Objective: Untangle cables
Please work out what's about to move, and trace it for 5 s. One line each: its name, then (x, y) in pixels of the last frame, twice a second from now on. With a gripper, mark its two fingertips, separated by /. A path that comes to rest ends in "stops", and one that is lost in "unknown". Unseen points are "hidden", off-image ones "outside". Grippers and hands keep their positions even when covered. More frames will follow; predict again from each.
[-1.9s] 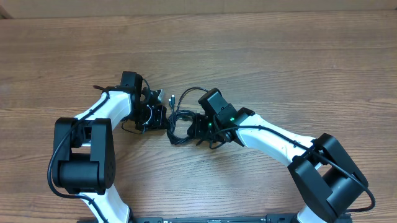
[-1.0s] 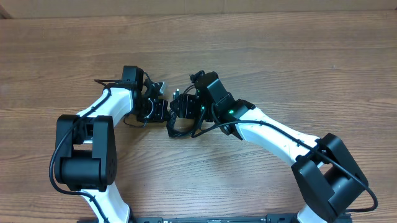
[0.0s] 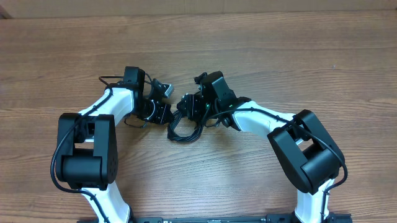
robot's right gripper: (179, 106)/(190, 107) (183, 106)/(183, 106) (189, 117)/(189, 117) (183, 120)/(183, 120) (187, 104)/(200, 105) (180, 106)/(194, 107) (183, 104)/(192, 105) (187, 104)/(187, 104) (186, 112)/(186, 112) (183, 123)/(183, 123) (178, 128)/(180, 128)

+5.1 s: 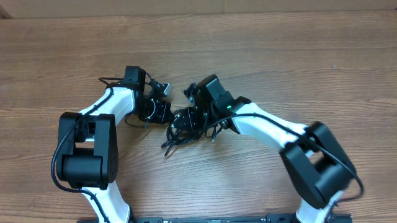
black cable with slim plug: (185, 130) (185, 130) (185, 131) (188, 133) (188, 134) (186, 133) (182, 131) (179, 130) (178, 131) (178, 123) (179, 111)
black cable with USB plug: (184, 129) (184, 129) (184, 129) (187, 132) (188, 133) (187, 132) (183, 130) (180, 128) (179, 128) (179, 121) (179, 111)
robot's left gripper: (173, 118)/(173, 118) (173, 118)/(173, 118) (173, 119)/(173, 119) (179, 122)/(179, 122) (179, 121)/(179, 121) (179, 121)/(179, 121) (177, 119)/(177, 119) (170, 116)/(170, 116) (170, 116)/(170, 116) (168, 114)/(169, 114) (164, 102)/(164, 102)
robot's right gripper: (175, 124)/(181, 123) (183, 116)/(190, 115) (191, 111)/(199, 112) (188, 114)/(195, 116) (188, 120)/(192, 121) (185, 120)/(188, 121) (185, 122)/(185, 122) (178, 128)/(178, 128) (170, 129)/(174, 129) (171, 118)/(187, 119) (181, 133)/(199, 134)

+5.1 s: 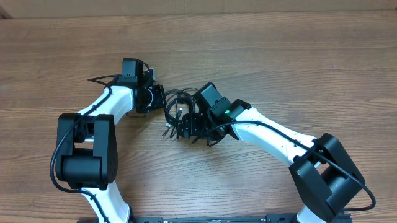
black cable with slim plug: (180, 109) (182, 106) (182, 106) (182, 106) (182, 106) (185, 107) (188, 108) (190, 108) (191, 110) stops
black cable with USB plug: (179, 109) (179, 108) (179, 108) (179, 109) (179, 109) (184, 110) (187, 111) (189, 112) (191, 115) (192, 117) (189, 115)
robot's left gripper: (164, 101)/(164, 101) (163, 101)/(164, 101) (163, 101)/(163, 101) (163, 101)/(163, 101) (163, 101)/(163, 101) (163, 101)/(163, 101) (162, 101)/(165, 100) (168, 106)/(179, 105) (174, 110)/(182, 110) (180, 113)/(182, 113) (172, 109)/(175, 109)
robot's right gripper: (180, 132)/(198, 133) (172, 130)/(197, 132) (163, 129)/(187, 130) (169, 130)/(182, 130) (176, 131)/(176, 131) (185, 129)/(185, 129) (201, 130)/(201, 131) (200, 133)/(200, 133) (198, 135)/(198, 135) (198, 144)/(204, 144) (207, 143)/(225, 141)

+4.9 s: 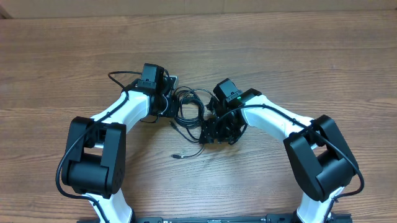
black cable with slim plug: (191, 112) (187, 112) (185, 111) (184, 111) (183, 110) (183, 110) (182, 110) (182, 110) (186, 111) (190, 114) (190, 115)
black cable with USB plug: (190, 115) (188, 115) (183, 114) (182, 113) (181, 113) (181, 113) (181, 113) (181, 113) (184, 111) stops
robot's left gripper: (173, 109)/(175, 110) (166, 107)/(169, 107) (163, 106)/(168, 106) (164, 106)/(169, 106) (165, 106)/(169, 106) (165, 106)/(171, 106) (166, 107)/(174, 107) (168, 108)/(173, 108) (171, 108)/(173, 108) (166, 104)/(169, 104) (161, 102)/(164, 102)
robot's right gripper: (203, 142)/(219, 140) (206, 122)/(232, 121) (191, 133)/(219, 127) (195, 129)/(223, 124) (175, 129)/(202, 125) (170, 126)/(196, 129) (181, 130)/(184, 130) (177, 128)/(177, 128) (187, 120)/(187, 121) (203, 136)/(205, 136) (226, 138)/(239, 138)

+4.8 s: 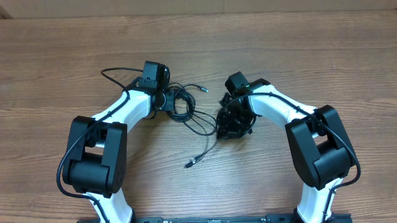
black cable with slim plug: (192, 115) (187, 116) (184, 116) (184, 116) (184, 116) (184, 116) (185, 116) (185, 116) (185, 116) (195, 113) (209, 111)
black cable with USB plug: (187, 114) (182, 113) (179, 112) (179, 112) (179, 112) (180, 112) (181, 112) (181, 112) (180, 110) (179, 106) (179, 104)
robot's left gripper: (163, 103)/(166, 103) (157, 102)/(160, 101) (156, 102)/(160, 101) (156, 102)/(161, 101) (156, 101)/(161, 101) (155, 102)/(164, 101) (153, 101)/(162, 101) (151, 100)/(159, 99) (143, 100)/(152, 98) stops
robot's right gripper: (221, 138)/(226, 139) (240, 142)/(255, 141) (202, 137)/(218, 134) (188, 139)/(209, 133) (189, 128)/(213, 121) (194, 127)/(218, 120) (203, 138)/(230, 130) (223, 151)/(250, 141) (239, 145)/(268, 139) (254, 133)/(283, 132) (246, 118)/(275, 118)

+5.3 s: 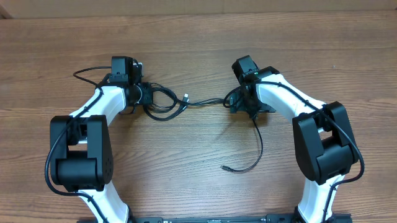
black cable with slim plug: (208, 109) (208, 108) (209, 105) (212, 103) stops
robot's left gripper: (141, 99)/(152, 97) (142, 99)/(153, 99) (140, 109)/(162, 107) (135, 121)/(158, 113) (145, 141)/(159, 133) (168, 133)/(181, 122) (165, 133)/(175, 119) (158, 127)/(167, 113) (157, 127)/(166, 113) (157, 128)/(163, 118) (156, 129)/(164, 118)
robot's right gripper: (238, 108)/(265, 107) (233, 102)/(260, 102) (237, 100)/(264, 100) (243, 93)/(270, 94) (243, 89)/(268, 90) stops

